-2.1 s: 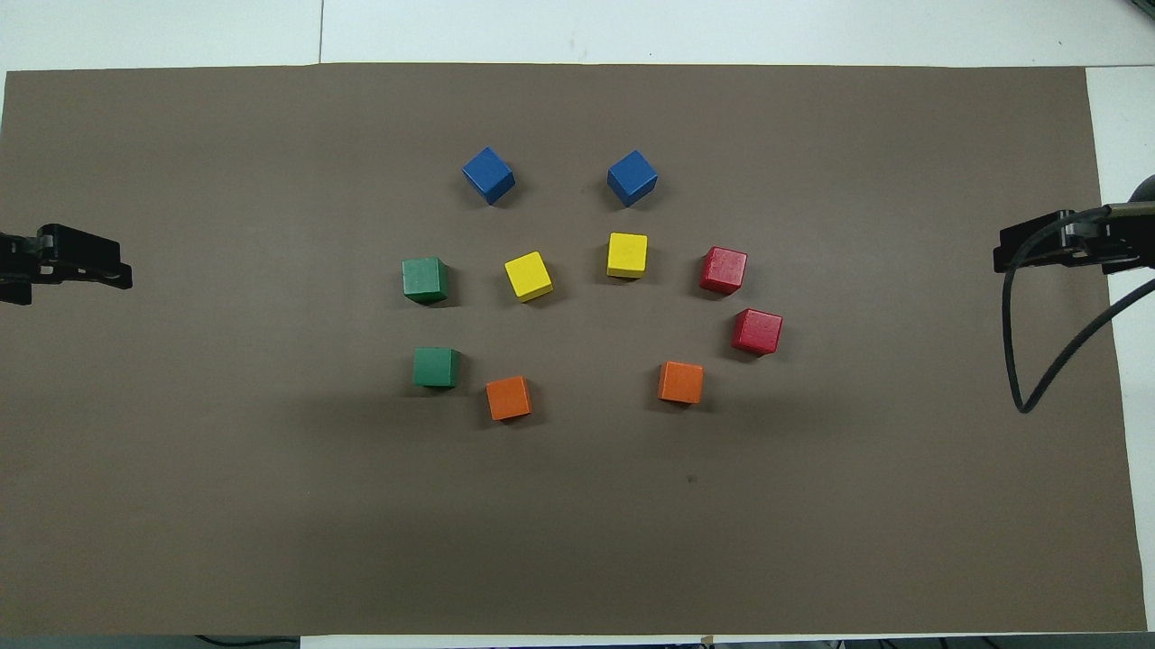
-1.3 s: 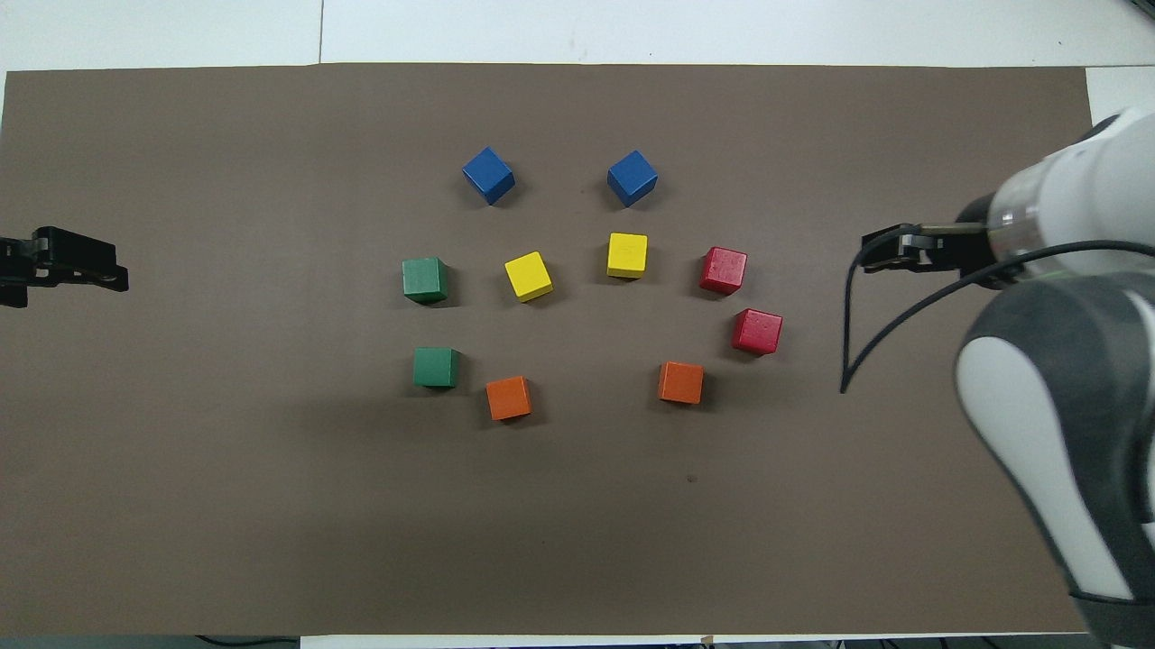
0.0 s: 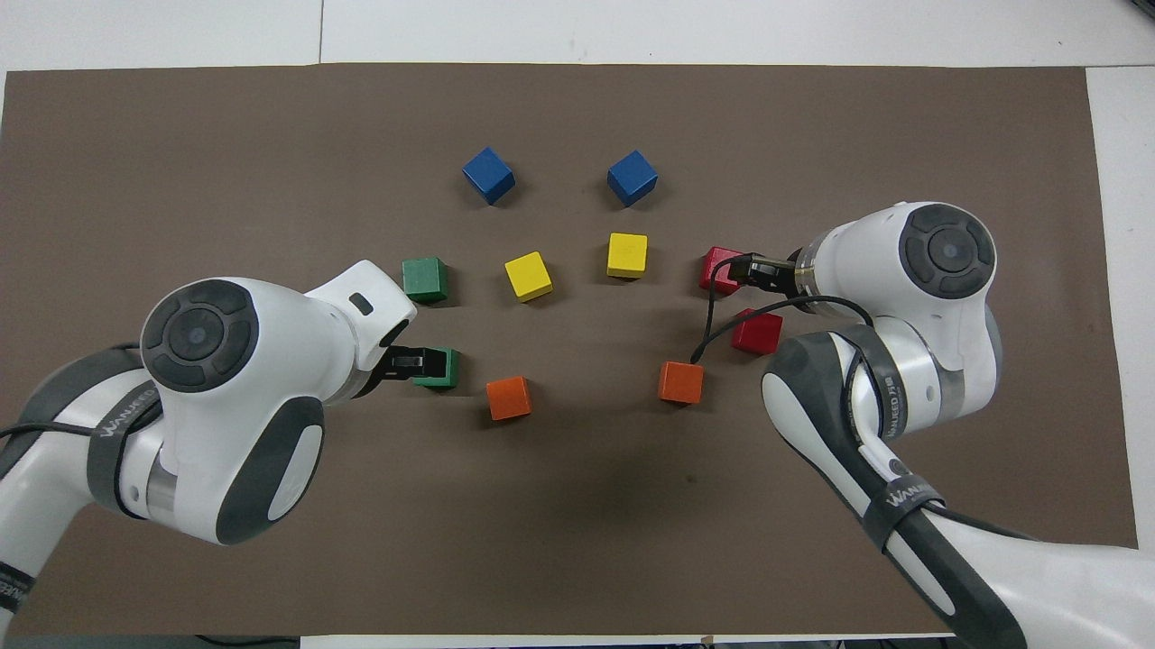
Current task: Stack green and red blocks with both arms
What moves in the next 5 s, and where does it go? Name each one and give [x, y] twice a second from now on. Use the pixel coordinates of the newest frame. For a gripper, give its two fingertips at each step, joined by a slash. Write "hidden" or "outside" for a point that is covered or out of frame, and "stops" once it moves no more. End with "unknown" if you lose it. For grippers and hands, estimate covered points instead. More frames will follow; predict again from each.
green block: [435, 366] [435, 366] [435, 366] [435, 366] [366, 354] [218, 329] [157, 339] [162, 339] [161, 332] stops
red block: [758, 332] [758, 332] [758, 332] [767, 328] [817, 317] [895, 297] [897, 292] [899, 292] hidden hidden hidden
robot's left gripper: [440, 361]/[370, 360] [453, 354]/[387, 354] [461, 359]/[399, 360] [467, 365]/[425, 364] [382, 327]/[344, 330] [184, 338]/[147, 340] [178, 339]/[141, 340] [180, 334]/[144, 335] [179, 330]/[140, 330] [174, 316]/[110, 315] [186, 245]/[114, 245]
robot's right gripper: [798, 302]/[734, 286] [794, 317]/[730, 302] [791, 325]/[729, 311] [785, 329]/[740, 321] [881, 292]/[844, 294] [918, 281]/[882, 287] [933, 279]/[871, 290] [983, 255]/[912, 265] [821, 238]/[746, 227] [782, 239]/[715, 220] [768, 245]/[704, 226]

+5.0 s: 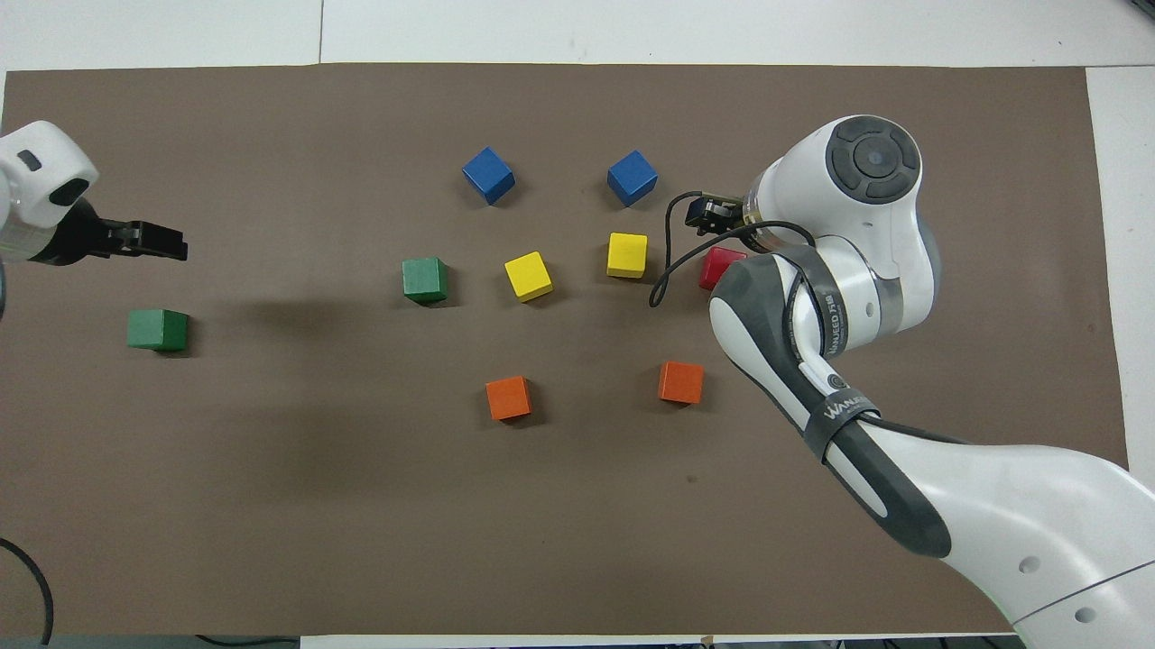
green block: [424, 279] [424, 279] [424, 279] [424, 279] [420, 279] [294, 252] [122, 277] [113, 296] [123, 302] [128, 314] [123, 321]
red block: [722, 270] [722, 270] [722, 270] [722, 270] [722, 270] [730, 269] [842, 229] [966, 232] [948, 256] [931, 278] [926, 281]
robot's left gripper: [174, 249]/[102, 248] [332, 232]/[260, 234] [429, 248]/[365, 248] [456, 271]/[395, 272] [442, 272]/[407, 273] [316, 243]/[277, 247] [143, 274]/[103, 272] [133, 293]/[95, 290] [146, 303]/[108, 300] [147, 312]/[110, 308] [146, 322]/[97, 315]
robot's right gripper: [769, 244]/[705, 225] [749, 248]/[687, 228] [746, 254]/[686, 235] [746, 261]/[687, 243] [750, 269]/[691, 252] [744, 270]/[709, 260] [870, 221]/[827, 223] [982, 215]/[939, 227] [966, 254]/[927, 264] [946, 272]/[908, 280] [941, 272]/[904, 280]

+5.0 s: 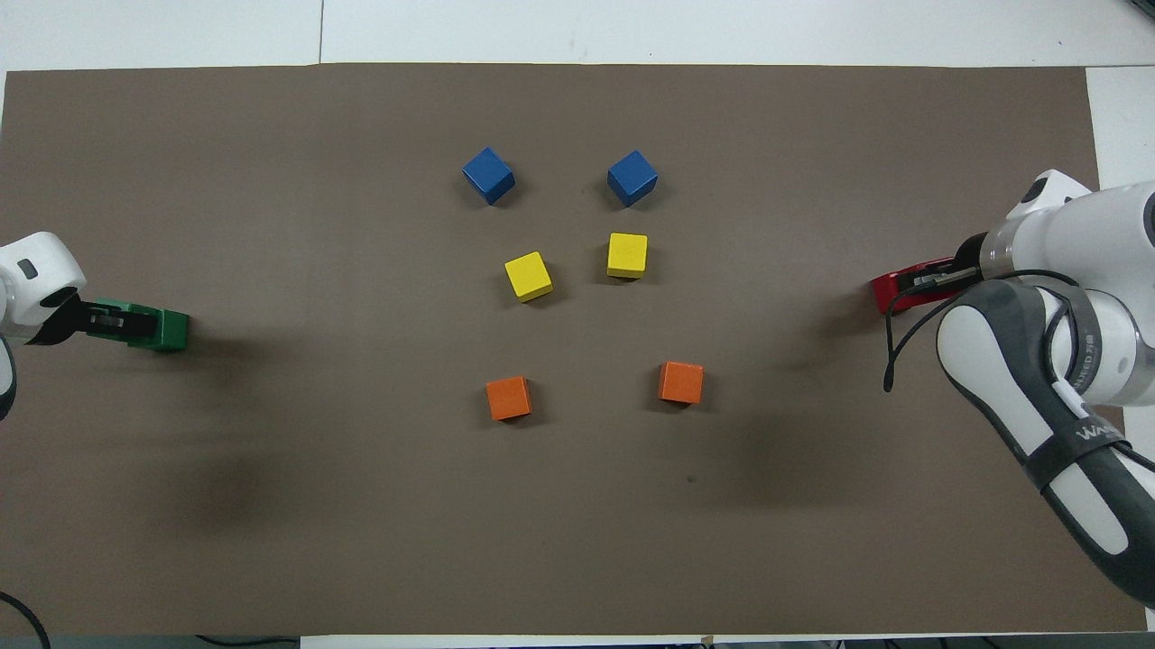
robot's left gripper: [145, 321]/[100, 314] [150, 321]/[84, 312] [105, 301]/[34, 290] [48, 297]/outside [69, 285]/outside [71, 286]/outside [102, 285]/[9, 291] [115, 290]/[21, 293] [121, 298]/[27, 302] [124, 305]/[31, 310] [114, 313]/[18, 318]
robot's right gripper: [941, 273]/[904, 281] [941, 268]/[903, 276] [938, 274]/[900, 281] [935, 274]/[897, 281] [932, 271]/[895, 278] [935, 271]/[892, 279] [949, 269]/[884, 281] [968, 260]/[900, 271] [1088, 255]/[994, 269] [1143, 296]/[1038, 309] [1134, 293]/[1029, 303]

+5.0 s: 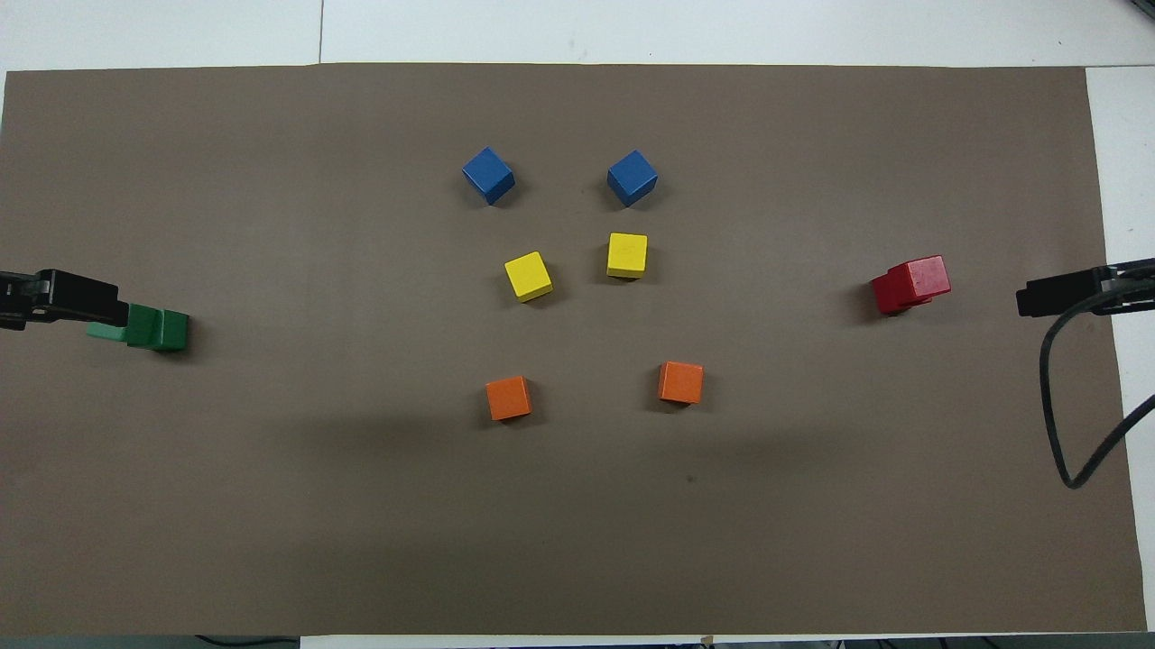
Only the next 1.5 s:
robot's right gripper: [1133, 292]/[1028, 302] [1100, 305]/[995, 312] [1123, 303]/[1019, 304] [1137, 292]/[1034, 293]

